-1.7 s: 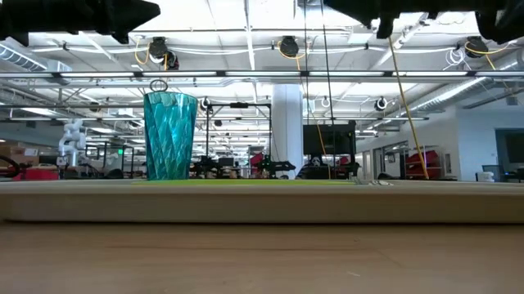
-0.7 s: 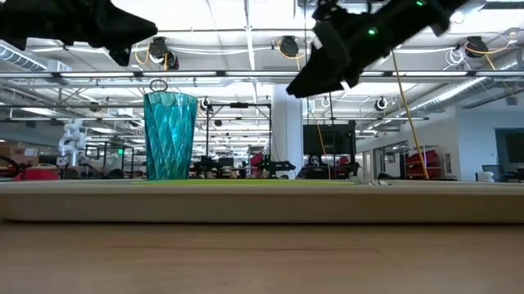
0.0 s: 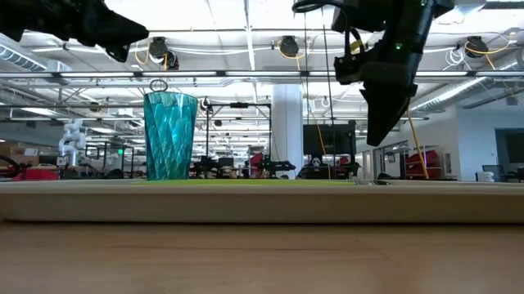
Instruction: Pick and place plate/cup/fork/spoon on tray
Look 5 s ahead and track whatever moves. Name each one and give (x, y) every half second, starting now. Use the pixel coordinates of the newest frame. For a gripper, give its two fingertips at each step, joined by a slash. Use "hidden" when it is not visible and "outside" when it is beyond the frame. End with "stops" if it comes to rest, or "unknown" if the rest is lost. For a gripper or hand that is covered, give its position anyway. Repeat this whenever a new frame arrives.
robot's right gripper: (372, 139)/(375, 137) (382, 167)/(382, 163) (390, 179)/(389, 176) (397, 188)/(396, 184) (391, 186)/(391, 181) (398, 188)/(400, 185) (394, 182)/(396, 180) (410, 164)/(414, 165) (421, 175)/(433, 180) (417, 167)/(426, 169) (409, 148)/(418, 149)

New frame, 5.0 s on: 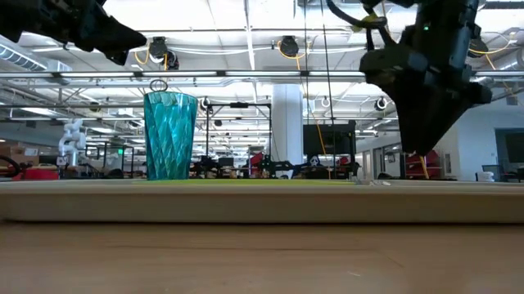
robot's right gripper: (409, 148)/(418, 149) (438, 149)/(448, 142) (414, 165)/(425, 159) (414, 178)/(426, 173) (423, 190)/(435, 184) (419, 199)/(431, 193) (421, 192)/(430, 189) (425, 179)/(430, 177) (414, 180)/(419, 180) (413, 191)/(418, 190) (412, 195)/(421, 194)

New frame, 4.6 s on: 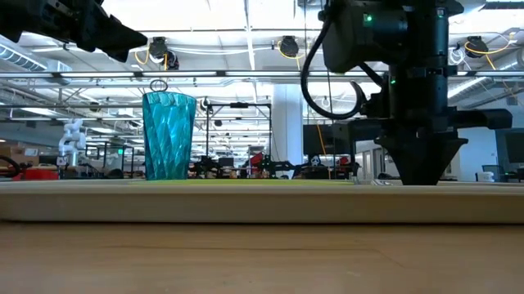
metal fork: (362, 185) (362, 185) (362, 185) (362, 185) (362, 185) (362, 185) (362, 185) (361, 185) (358, 185) (354, 184) (349, 182)
beige tray: (267, 201) (267, 201) (267, 201) (267, 201) (267, 201) (267, 201) (267, 201) (266, 201) (260, 201) (257, 201) (253, 202)
lime green plate: (241, 183) (241, 183) (241, 183) (241, 183) (241, 183) (241, 183) (241, 183) (240, 183) (235, 183) (231, 183) (227, 183)
robot's right gripper: (414, 194)/(419, 193) (413, 194)/(425, 192) (413, 179)/(434, 176) (357, 162)/(378, 166) (363, 171)/(382, 173) (362, 183)/(382, 184) (367, 183)/(378, 184) (371, 193)/(382, 194) (371, 194)/(375, 195) (369, 192)/(372, 193) (362, 183)/(365, 184)

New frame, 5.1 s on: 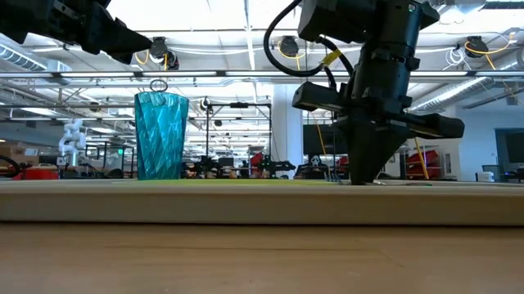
robot's right gripper: (364, 184)/(366, 184) (371, 184)/(373, 185) (363, 183)/(378, 185) (349, 177)/(365, 180) (325, 105)/(335, 108) (329, 141)/(333, 140) (336, 154)/(334, 149) (340, 148)/(338, 145) (347, 157)/(345, 152) (350, 161)/(348, 155) (344, 158)/(342, 153)

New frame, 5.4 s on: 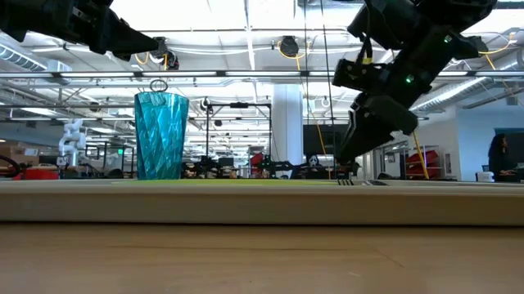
robot's left gripper: (159, 46)/(157, 45) (159, 46)/(157, 45) (164, 34)/(163, 33) (164, 35)/(163, 34) (168, 42)/(167, 40) (175, 55)/(175, 53) (175, 56)/(174, 54) stops
robot's right gripper: (339, 155)/(338, 151) (321, 117)/(321, 120) outside (298, 76)/(295, 77) (342, 129)/(334, 132) (339, 148)/(336, 151) (350, 166)/(346, 168) (354, 175)/(350, 176) (352, 175)/(348, 176) (348, 176)/(345, 175) (330, 137)/(328, 140)

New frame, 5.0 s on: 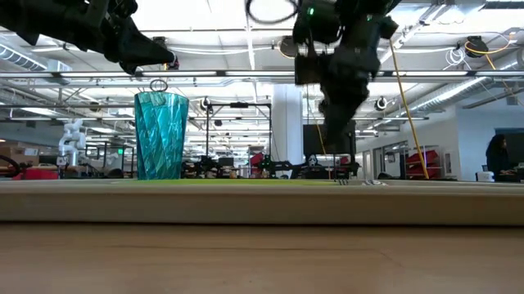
robot's left gripper: (174, 59)/(173, 57) (174, 56)/(173, 54) (155, 27)/(154, 24) (154, 32)/(153, 30) (149, 79)/(149, 77) (148, 85)/(147, 84) (149, 26)/(147, 24) (140, 35)/(136, 31) (119, 95)/(115, 92) (81, 129)/(75, 126) (82, 143)/(76, 141)
robot's right gripper: (330, 137)/(328, 140) (316, 101)/(315, 101) (351, 48)/(348, 54) (404, 119)/(401, 123) (386, 147)/(385, 144) (381, 151)/(379, 148) (378, 150)/(377, 146) (373, 148)/(373, 144) (370, 146)/(370, 142) (358, 143)/(359, 140) (358, 152)/(358, 149)

